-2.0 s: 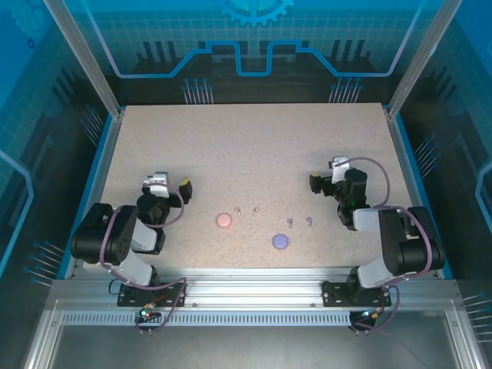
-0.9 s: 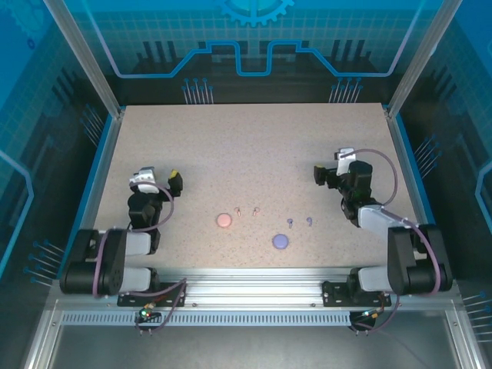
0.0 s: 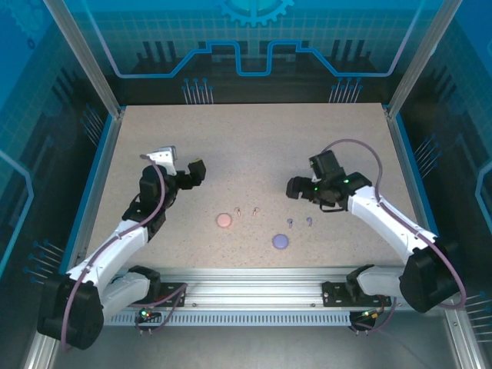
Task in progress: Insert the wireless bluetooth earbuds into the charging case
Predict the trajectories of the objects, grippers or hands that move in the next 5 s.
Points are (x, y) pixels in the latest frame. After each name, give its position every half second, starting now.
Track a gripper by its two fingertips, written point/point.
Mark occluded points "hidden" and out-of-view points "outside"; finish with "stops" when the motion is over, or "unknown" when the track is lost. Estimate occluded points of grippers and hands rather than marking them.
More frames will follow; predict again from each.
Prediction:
purple charging case: (281, 241) (281, 241) (281, 241) (281, 241) (281, 241) (281, 241) (280, 240) (272, 206) (257, 172) (251, 168) (249, 167)
robot's left gripper: (173, 163)/(199, 160) (182, 168)/(208, 165) (185, 168)/(210, 165) (183, 163)/(207, 157) (183, 160)/(207, 156) (187, 163)/(210, 159) (195, 165)/(215, 162) (207, 178)/(223, 174) (221, 177)/(233, 175) (233, 178)/(243, 177) (239, 174)/(247, 173)
robot's right gripper: (292, 190)/(317, 195) (282, 221)/(306, 231) (274, 230)/(295, 241) (268, 233)/(289, 244) (268, 235)/(287, 245) (271, 237)/(288, 245) (275, 239)/(287, 244) (269, 207)/(279, 214) (251, 166)/(260, 174) (244, 164)/(251, 173) (243, 164)/(250, 172)

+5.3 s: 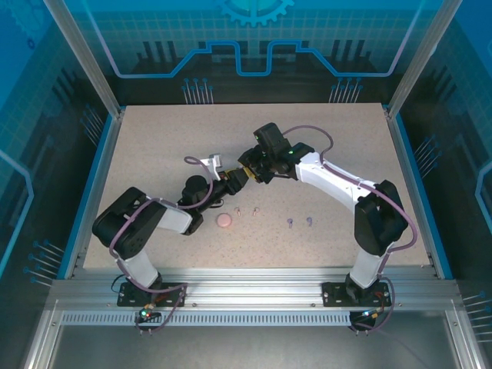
purple charging case: (248, 167) (247, 167) (247, 166) (251, 166) (258, 167) (259, 168) (258, 168) stops
robot's left gripper: (242, 169)/(248, 169) (244, 168)/(248, 168) (245, 167)/(248, 167) (250, 167)/(252, 167) (257, 168)/(258, 168) (258, 169)/(260, 169) (257, 170)/(259, 170) (257, 169)/(258, 169) (254, 166)/(256, 166) stops
robot's right gripper: (242, 164)/(250, 173) (242, 164)/(249, 173) (240, 160)/(251, 174) (266, 143)/(282, 157) (268, 167)/(282, 167) (265, 166)/(277, 165) (267, 167)/(278, 167) (269, 167)/(281, 168) (263, 159)/(274, 173) (248, 155)/(257, 169) (247, 156)/(253, 166)

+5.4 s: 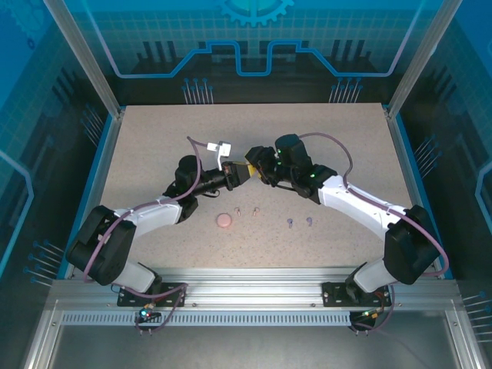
robot's right gripper: (247, 157)/(254, 166) (247, 157)/(253, 167) (250, 157)/(256, 167) (249, 157)/(256, 167) (251, 156)/(257, 165) (270, 143)/(282, 161) (273, 160)/(288, 161) (263, 169)/(277, 167) (267, 165)/(279, 165) (273, 170)/(283, 170) (265, 169)/(273, 169)

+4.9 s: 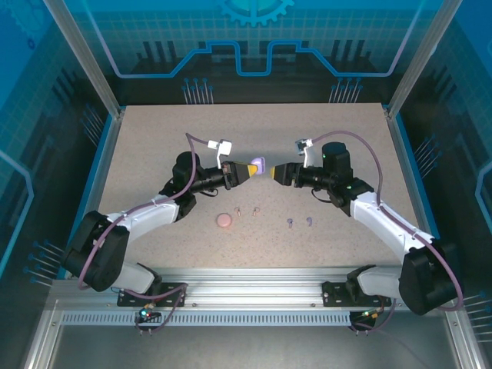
purple charging case: (258, 165) (258, 165) (259, 166) (259, 165) (260, 163) (265, 154) (263, 158) (260, 162) stops
robot's left gripper: (254, 168)/(255, 168) (253, 166)/(255, 167) (254, 168)/(256, 168) (254, 167)/(255, 168) (254, 165)/(256, 166) (238, 149)/(246, 153) (245, 146)/(252, 152) (251, 159)/(256, 163) (257, 166)/(261, 169) stops
robot's right gripper: (271, 171)/(279, 170) (262, 168)/(269, 167) (264, 171)/(270, 170) (262, 168)/(267, 168) (264, 165)/(264, 165) (271, 155)/(271, 155) (268, 156)/(268, 156) (265, 160)/(265, 160) (263, 160)/(264, 160) (264, 160)/(264, 160) (267, 154)/(275, 148)

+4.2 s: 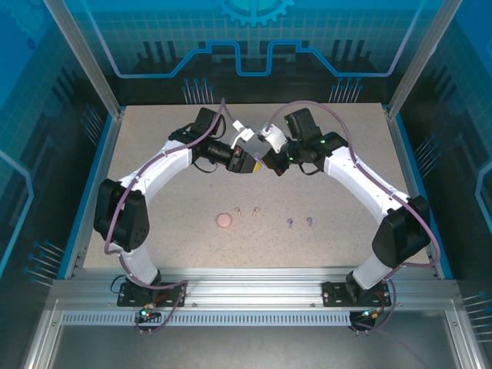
purple charging case: (258, 161) (258, 161) (252, 161) (234, 145) (227, 138) (226, 138) (227, 139) (227, 140) (230, 141) (234, 144) (243, 146)
robot's left gripper: (257, 166)/(260, 168) (258, 165)/(260, 167) (252, 166)/(254, 168) (235, 150)/(238, 153) (228, 142)/(231, 145) (227, 143)/(231, 146) (227, 142)/(231, 146) (228, 143)/(232, 146) (230, 144)/(234, 148) (234, 147)/(238, 150) (243, 154)/(247, 158)
robot's right gripper: (264, 160)/(264, 160) (264, 159)/(265, 158) (277, 149)/(290, 142) (287, 191)/(303, 191) (285, 215)/(298, 215) (284, 220)/(294, 219) (284, 220)/(293, 219) (285, 220)/(293, 219) (287, 219)/(291, 219) (286, 199)/(289, 199) (275, 141)/(279, 141)

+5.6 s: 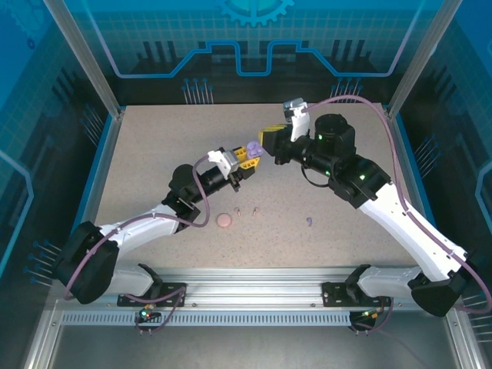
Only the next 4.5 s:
robot's right gripper: (262, 132)/(265, 131) (256, 143)/(259, 141) (255, 143)/(258, 141) (255, 144)/(258, 143) (256, 143)/(258, 142) (256, 141)/(258, 140) (256, 143)/(257, 142) (250, 152)/(260, 144) (302, 135)/(320, 134) (304, 198)/(320, 200)

